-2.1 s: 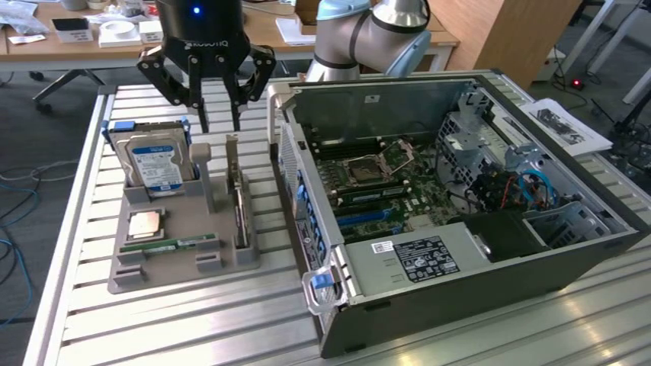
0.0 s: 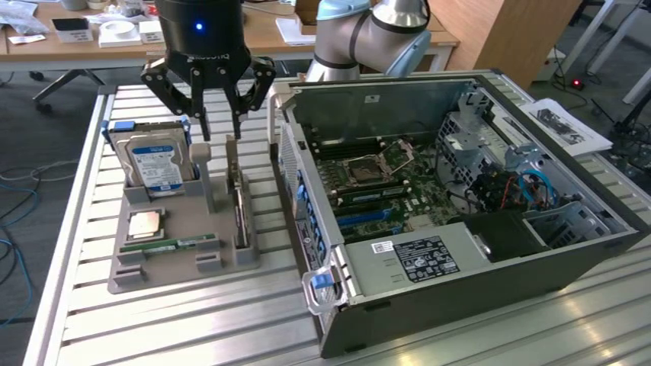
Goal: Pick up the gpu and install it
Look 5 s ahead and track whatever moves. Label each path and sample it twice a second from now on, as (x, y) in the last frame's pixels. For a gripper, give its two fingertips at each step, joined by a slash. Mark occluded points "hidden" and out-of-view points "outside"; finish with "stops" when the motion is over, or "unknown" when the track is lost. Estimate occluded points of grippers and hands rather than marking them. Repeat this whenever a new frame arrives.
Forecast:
gripper: (236, 134)/(209, 136) (236, 140)/(210, 142) (237, 145)/(210, 147) (237, 150)/(211, 152) (238, 155)/(212, 157) (238, 158)/(213, 160) (239, 162)/(213, 164) stops

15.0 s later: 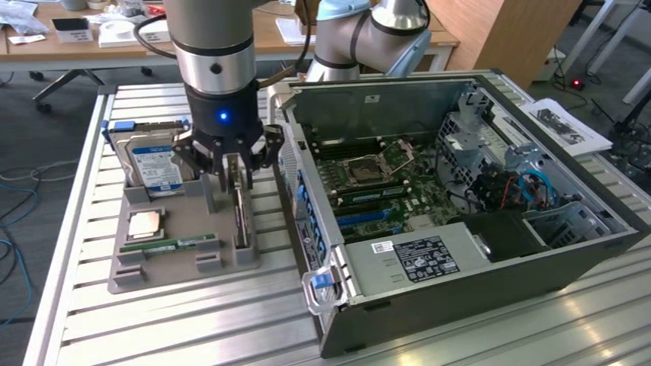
gripper: (249, 185)/(225, 187) (249, 189)/(226, 192) (249, 192)/(226, 195) (249, 193)/(226, 195) (249, 195)/(227, 198) (250, 198)/(227, 200) stops

